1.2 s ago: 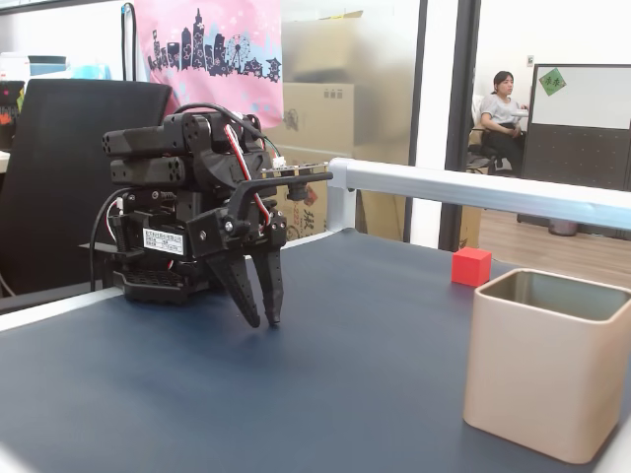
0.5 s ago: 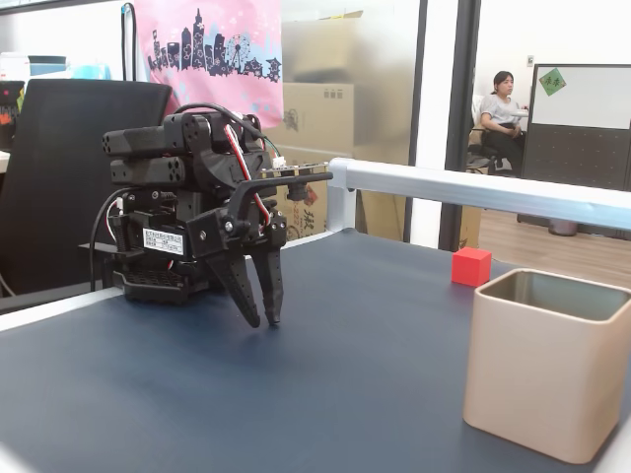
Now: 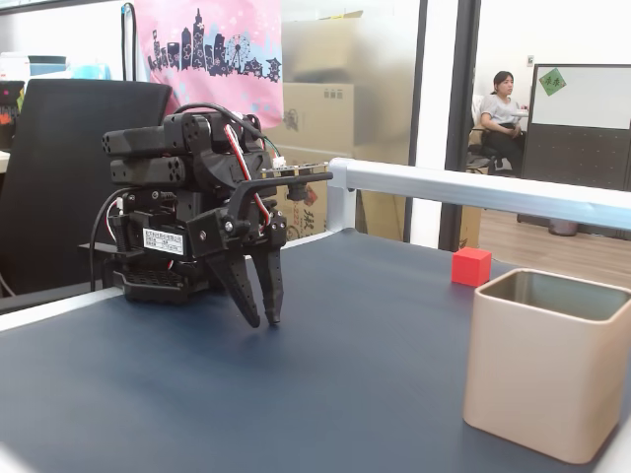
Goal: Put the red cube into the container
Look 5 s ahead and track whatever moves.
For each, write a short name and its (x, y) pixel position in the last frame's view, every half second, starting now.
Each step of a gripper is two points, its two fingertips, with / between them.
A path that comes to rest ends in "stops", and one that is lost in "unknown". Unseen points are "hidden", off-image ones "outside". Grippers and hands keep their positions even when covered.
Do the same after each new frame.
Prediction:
red cube: (471, 267) (471, 267) (471, 267) (471, 267) (471, 267) (471, 267) (471, 267) (471, 267) (471, 267) (470, 268) (485, 229)
black robot gripper: (255, 325)/(275, 322) (281, 316)/(295, 313) (333, 265)/(344, 262) (392, 214)/(402, 210) (429, 215)/(444, 199) (450, 241)/(475, 206) (463, 260)/(495, 216) (466, 271)/(497, 227) (465, 274)/(493, 239) (464, 274)/(480, 259) (479, 235)/(492, 223)

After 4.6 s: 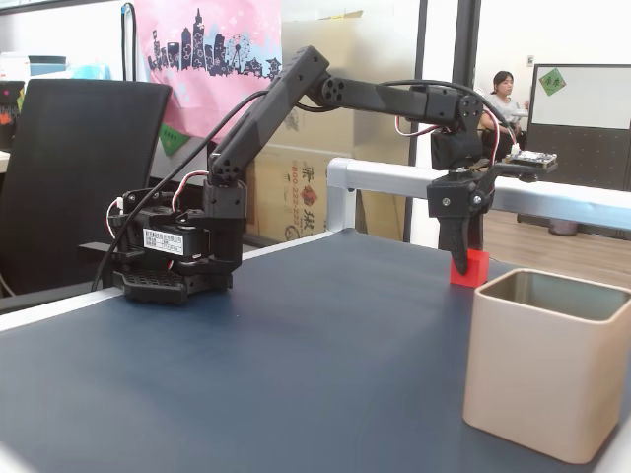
red cube: (469, 268) (490, 219) (510, 169) (518, 179) (537, 241) (547, 255) hidden hidden hidden hidden hidden
black robot gripper: (463, 274)/(476, 263) (483, 226)/(495, 212) (502, 177)/(515, 162) (503, 187)/(527, 165) (524, 249)/(547, 225) (532, 264)/(557, 238) (542, 259)/(581, 222) (549, 255)/(592, 217) (518, 236)/(536, 232) (409, 184)/(417, 181) (344, 248)/(354, 244)

